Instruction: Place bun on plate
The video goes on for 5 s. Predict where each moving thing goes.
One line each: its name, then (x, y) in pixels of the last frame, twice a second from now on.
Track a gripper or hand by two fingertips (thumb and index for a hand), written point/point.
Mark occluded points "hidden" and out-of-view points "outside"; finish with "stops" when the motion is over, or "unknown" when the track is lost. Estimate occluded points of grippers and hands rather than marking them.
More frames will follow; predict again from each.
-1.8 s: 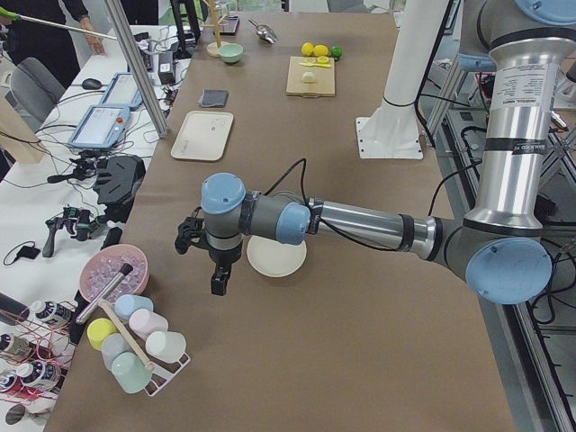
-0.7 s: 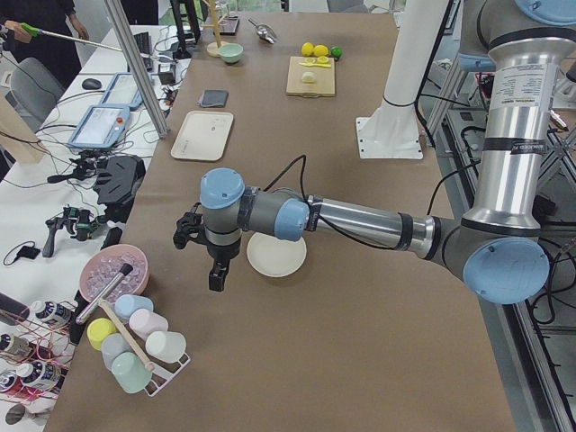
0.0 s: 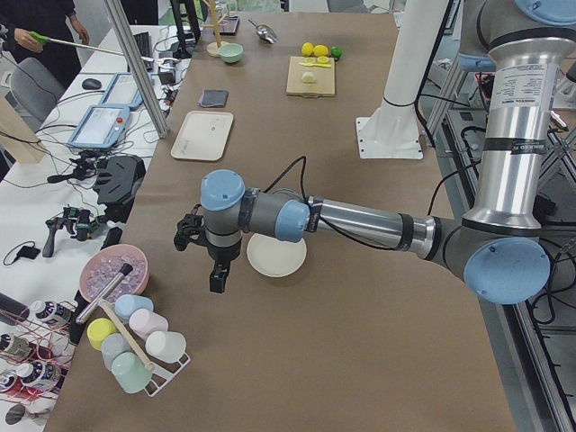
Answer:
left gripper: (217, 292)/(219, 287) (218, 294)/(220, 290) (220, 296)/(222, 291) (222, 297)/(224, 293) (224, 299)/(226, 294) (222, 290)/(224, 285) (220, 280)/(222, 275) (222, 274)/(224, 270) (235, 285)/(237, 280) (248, 291)/(249, 287) (256, 290)/(258, 286)
human hand on the left: (41, 42)/(40, 51) (44, 44)/(42, 52) (41, 48)/(38, 57) (37, 53)/(33, 61) (33, 57)/(28, 66) stops

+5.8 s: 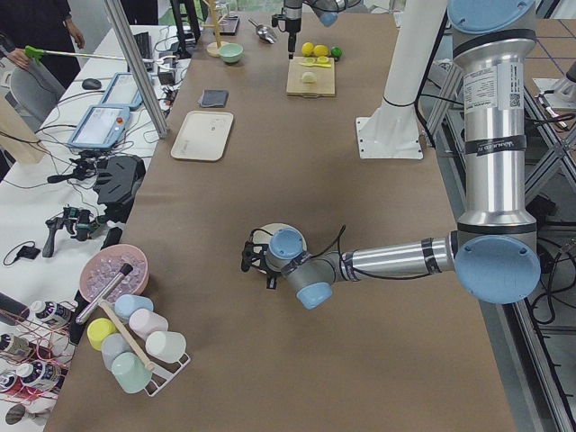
round cream plate: (277, 247) (265, 219) (254, 190) (242, 161) (245, 148) (251, 135) (276, 131) (283, 134) (284, 139) stops
pale bun: (309, 77) (309, 77) (309, 77) (309, 77) (309, 77) (309, 77) (309, 77) (309, 77) (309, 77) (304, 87) (298, 97)
left gripper: (271, 289)/(272, 284) (261, 257)/(262, 253) (250, 226)/(251, 221) (240, 194)/(241, 190) (249, 175)/(250, 171) (260, 158)/(261, 154) (285, 152)/(286, 148) (292, 151)/(293, 147) (293, 152)/(295, 148) (279, 172)/(281, 168) (263, 195)/(265, 191)
right gripper: (291, 59)/(292, 57) (293, 64)/(294, 62) (295, 69)/(296, 66) (297, 74)/(298, 71) (303, 77)/(304, 74) (309, 79)/(310, 77) (309, 79)/(310, 77) (309, 79)/(310, 77) (309, 79)/(310, 77) (304, 88)/(305, 86) (299, 99)/(300, 96)

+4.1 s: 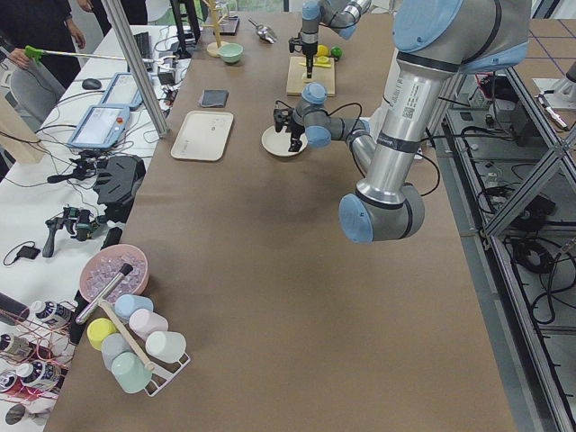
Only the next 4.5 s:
pale bun: (309, 77) (303, 88) (297, 99) (292, 110) (291, 121) (290, 133) (290, 138) stops
left gripper: (293, 152)/(295, 149) (277, 175)/(279, 171) (261, 198)/(263, 194) (250, 218)/(252, 215) (252, 233)/(254, 230) (255, 248)/(256, 245) (254, 263)/(256, 259) (251, 278)/(253, 274) (243, 291)/(245, 286) (235, 303)/(237, 298)
right gripper: (309, 79)/(310, 77) (303, 90)/(304, 87) (298, 100)/(299, 98) (293, 111)/(294, 108) (290, 120)/(291, 117) (287, 130)/(288, 127) (281, 121)/(281, 117) (272, 98)/(273, 95) outside outside

